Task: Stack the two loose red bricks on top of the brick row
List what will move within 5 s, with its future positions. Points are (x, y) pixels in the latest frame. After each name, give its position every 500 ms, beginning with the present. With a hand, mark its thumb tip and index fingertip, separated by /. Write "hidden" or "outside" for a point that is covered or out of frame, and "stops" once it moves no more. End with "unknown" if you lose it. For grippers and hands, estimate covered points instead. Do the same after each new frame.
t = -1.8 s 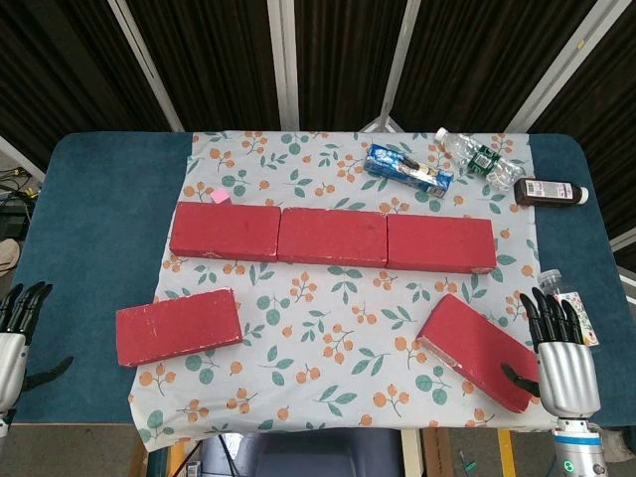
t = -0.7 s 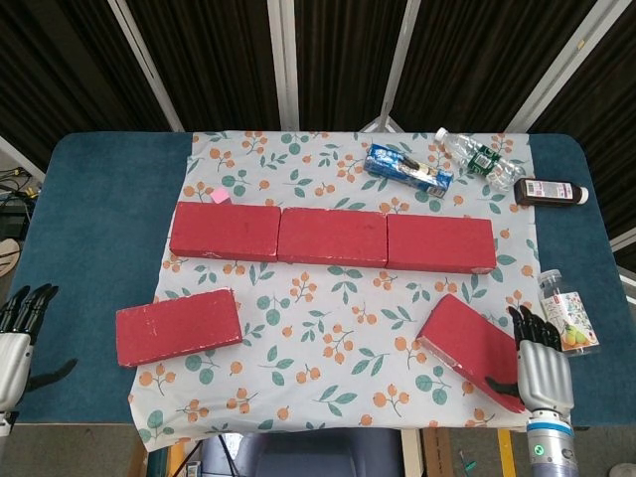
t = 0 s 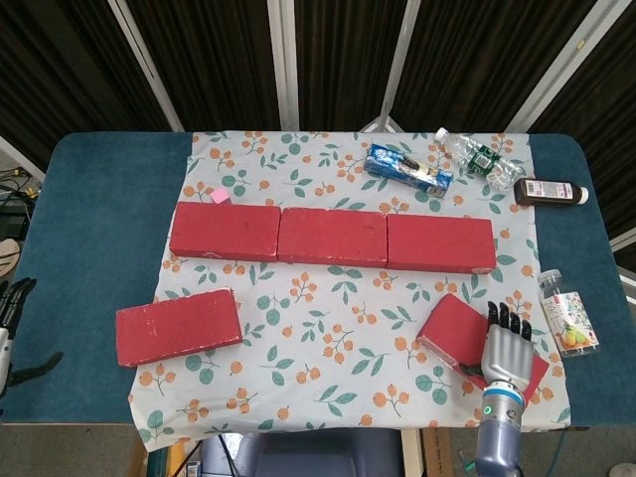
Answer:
red brick: (483, 353) (483, 353) (483, 353) (483, 352) (484, 352) (483, 352) (482, 351) (483, 339) (473, 307) (450, 270) (408, 243)
right robot hand: (460, 365)/(490, 302) (459, 365)/(490, 302) (459, 367)/(488, 305) (458, 369)/(486, 307) (458, 369)/(485, 309) (457, 369)/(486, 310) (457, 367)/(485, 310) (457, 358)/(485, 299) (446, 331)/(472, 266) (424, 297)/(443, 227) (389, 271)/(393, 204)

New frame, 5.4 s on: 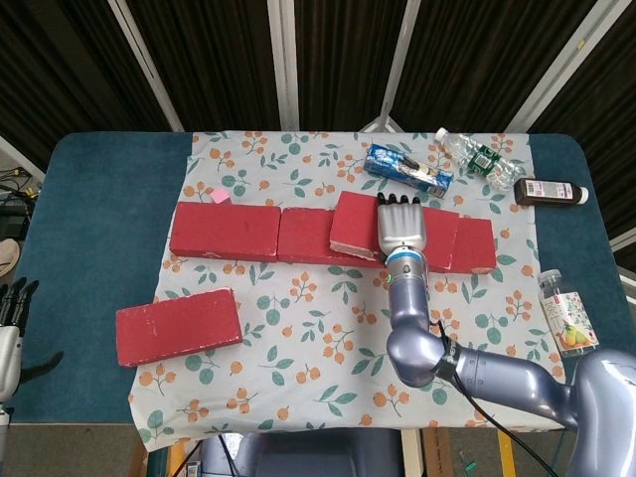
red brick: (395, 231) (384, 227) (379, 228) stops
right robot hand: (381, 256)/(381, 194) (374, 254)/(369, 192) (372, 255)/(364, 193) (372, 256)/(363, 195) (371, 257)/(363, 196) (371, 257)/(363, 197) (372, 259)/(363, 198) (374, 261)/(363, 199) (371, 258)/(362, 195) (376, 262)/(368, 193) (413, 284)/(410, 206)

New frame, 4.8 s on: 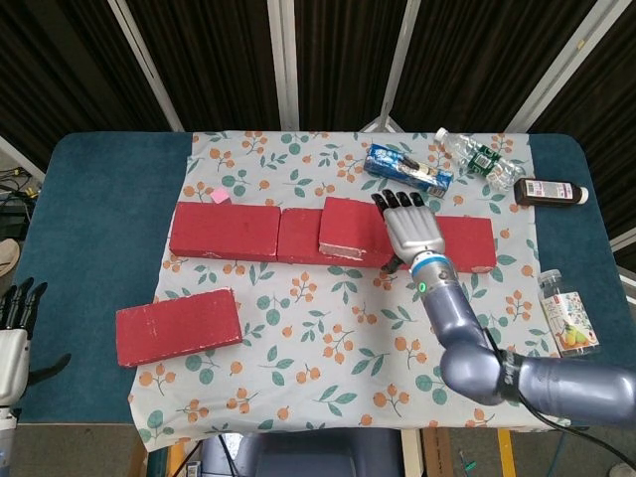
red brick: (179, 327) (179, 327) (179, 327) (179, 327) (179, 327) (179, 327) (179, 327) (179, 327) (179, 324) (178, 321) (172, 314)
left robot hand: (70, 355)/(46, 283) (63, 358)/(37, 284) (77, 362)/(68, 284) (97, 361)/(101, 281) (132, 357)/(137, 282) (155, 357)/(160, 287) (168, 360)/(174, 292) (174, 359)/(180, 293) (177, 354)/(184, 289) (179, 351)/(186, 287) (173, 345)/(179, 281)
right robot hand: (383, 268)/(374, 195) (448, 302)/(452, 219) (489, 352)/(506, 276) (494, 375)/(513, 303) (494, 375)/(514, 304) (494, 374)/(512, 303) (499, 371)/(518, 301) (498, 370)/(517, 300) (499, 370)/(518, 300) stops

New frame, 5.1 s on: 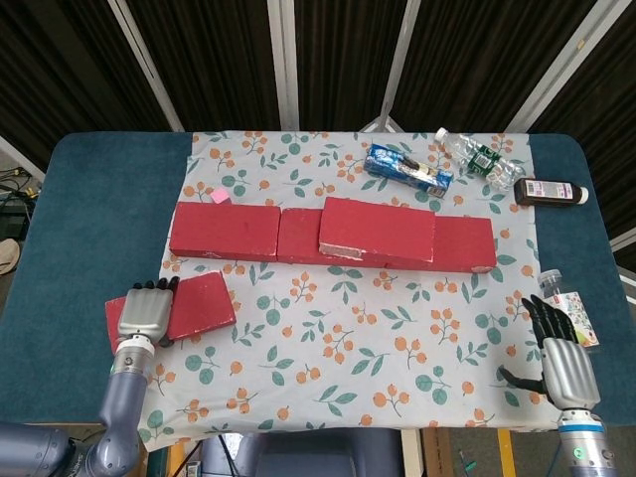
red brick: (170, 312) (196, 284) (214, 242) (229, 215) (235, 217) (242, 218) (250, 220) (257, 222) (262, 222) (267, 224) (267, 224)
left robot hand: (171, 343)/(177, 278) (191, 317)/(202, 251) (207, 272)/(231, 209) (222, 241)/(247, 183) (228, 241)/(254, 185) (234, 241)/(260, 186) (242, 243)/(267, 189) (249, 245)/(274, 191) (255, 245)/(279, 192) (260, 246)/(284, 193) (260, 246)/(284, 194)
right robot hand: (500, 369)/(523, 299) (504, 366)/(528, 297) (514, 361)/(541, 294) (522, 359)/(553, 293) (525, 354)/(555, 287) (529, 350)/(561, 284) (534, 349)/(569, 284) stops

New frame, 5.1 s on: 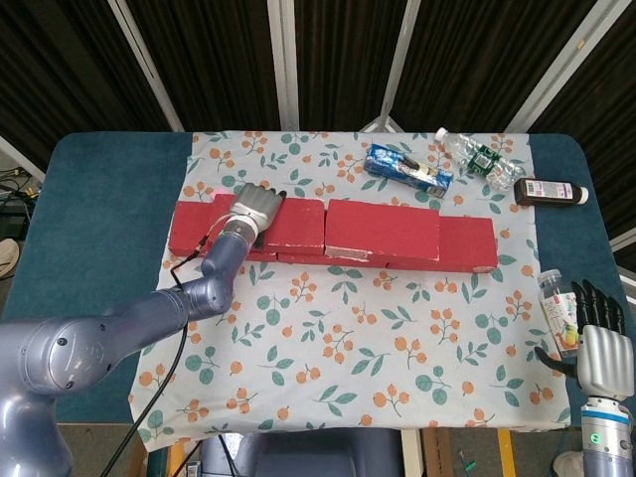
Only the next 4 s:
left robot hand: (260, 246)/(284, 194) (260, 246)/(284, 194) (258, 246)/(281, 193) (258, 246)/(282, 191) (258, 245)/(282, 190) (253, 241)/(277, 182) (231, 240)/(254, 175) (152, 266)/(168, 191) (97, 306)/(96, 228)
right robot hand: (536, 348)/(573, 282) (536, 348)/(573, 282) (537, 347)/(575, 282) (538, 348)/(577, 282) (539, 348)/(579, 283) (538, 349)/(578, 284) (535, 350)/(575, 284) (530, 352)/(566, 285) (527, 355)/(558, 286)

